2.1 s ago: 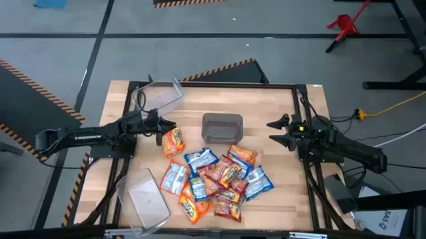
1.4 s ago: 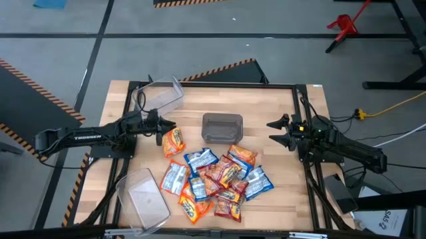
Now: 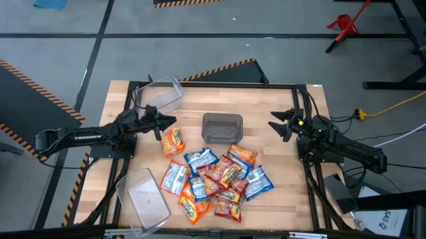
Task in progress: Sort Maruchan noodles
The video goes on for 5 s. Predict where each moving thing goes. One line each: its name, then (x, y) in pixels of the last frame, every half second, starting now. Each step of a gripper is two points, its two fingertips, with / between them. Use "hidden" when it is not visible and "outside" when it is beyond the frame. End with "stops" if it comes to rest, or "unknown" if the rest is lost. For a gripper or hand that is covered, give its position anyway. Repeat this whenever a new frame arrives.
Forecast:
robot's left gripper: (176, 117)/(177, 120) (169, 103)/(170, 104) (170, 103)/(170, 105) (168, 101)/(169, 102) (169, 101)/(169, 102) (169, 103)/(168, 104) (175, 103)/(174, 109) (191, 123)/(193, 130) (183, 135)/(186, 142) (181, 140)/(184, 147) (177, 144)/(179, 151)
robot's right gripper: (268, 122)/(271, 114) (269, 121)/(270, 115) (269, 119)/(271, 114) (270, 117)/(272, 112) (269, 116)/(274, 110) (268, 121)/(271, 115) (275, 115)/(280, 103) (267, 123)/(272, 110) stops

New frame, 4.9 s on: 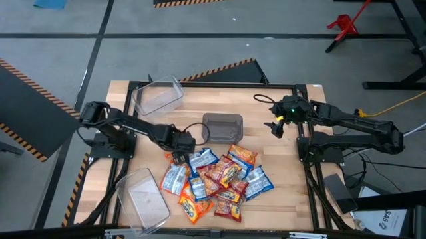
orange snack bag: (173, 142) (172, 143) (173, 145) (176, 147) hidden hidden hidden (156, 87) (159, 92) (165, 95) (171, 96)
robot's left gripper: (178, 143)/(181, 150) (173, 145)/(175, 152) (174, 150)/(175, 150) (185, 148)/(185, 148) (181, 126)/(181, 127) (174, 100)/(174, 100) (155, 79)/(156, 79) (153, 79)/(153, 79) (157, 85)/(158, 85) (163, 89)/(164, 89) (165, 87)/(170, 91)

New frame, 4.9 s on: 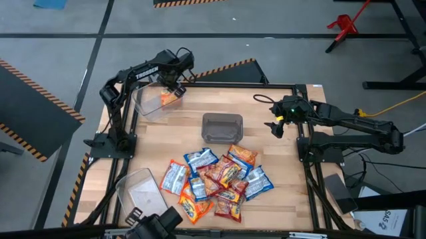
dark red snack bag: (223, 171) (223, 171) (223, 171) (223, 171) (223, 171) (224, 169) (225, 167) (224, 164) (222, 163) hidden (223, 124)
robot's left gripper: (165, 87)/(169, 90) (169, 93)/(174, 97) (181, 90)/(185, 94) (207, 139)/(208, 148) (220, 168)/(219, 176) (219, 174)/(218, 182) (216, 171)/(216, 172) (219, 167)/(219, 168) (222, 155)/(222, 155) (227, 131)/(227, 131) (227, 108)/(227, 108)

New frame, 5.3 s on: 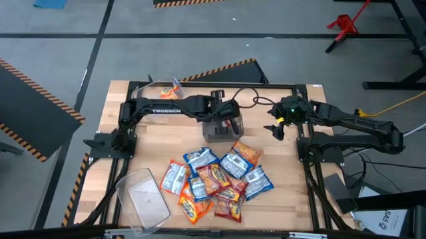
dark red snack bag: (224, 121) (228, 121) (231, 120) (231, 120) (230, 122) (230, 124) (230, 126) stops
robot's left gripper: (226, 111)/(226, 111) (229, 116)/(229, 116) (228, 120)/(228, 120) (224, 123)/(224, 126) (229, 108)/(230, 112) (234, 111)/(235, 114) (234, 122)/(235, 124) (237, 120)/(238, 120) (234, 121)/(234, 121) (234, 123)/(234, 123) (238, 121)/(238, 121)
robot's right gripper: (264, 127)/(268, 114) (264, 127)/(268, 114) (264, 127)/(268, 114) (264, 128)/(267, 115) (259, 127)/(262, 113) (257, 130)/(259, 116) stops

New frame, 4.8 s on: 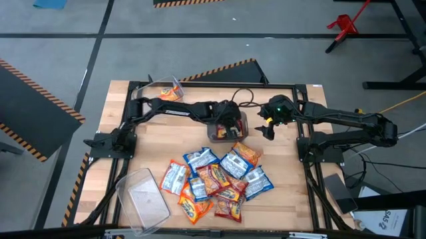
blue snack bag: (201, 160) (201, 160) (201, 160) (201, 160) (201, 161) (202, 163) (201, 163) (201, 164) (199, 164) (188, 168) (157, 186)
robot's left gripper: (237, 122)/(237, 122) (235, 121)/(235, 121) (220, 116)/(220, 121) (213, 143)/(214, 149) (203, 148)/(205, 153) (205, 149)/(208, 158) (203, 156)/(207, 164) (205, 159)/(207, 161) (205, 157)/(205, 157) (193, 165)/(193, 165) (166, 183)/(166, 184)
robot's right gripper: (255, 129)/(258, 115) (251, 133)/(252, 120) (252, 133)/(253, 119) (253, 139)/(255, 125) stops

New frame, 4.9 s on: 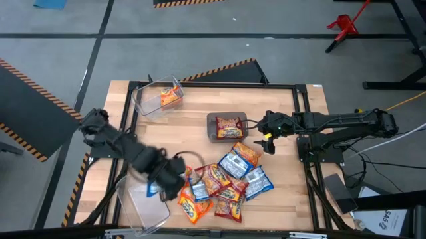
blue snack bag: (161, 184) (142, 195) (140, 196) (140, 195) (140, 195) (141, 195) hidden (141, 195) stops
robot's left gripper: (171, 179)/(171, 179) (147, 188)/(147, 188) (143, 187)/(144, 187) (145, 188)/(145, 189) (149, 190)/(149, 190) (149, 189)/(150, 190) (150, 185)/(155, 189) (177, 172)/(181, 176) (210, 166)/(211, 173) (211, 181)/(209, 189) (212, 183)/(210, 192)

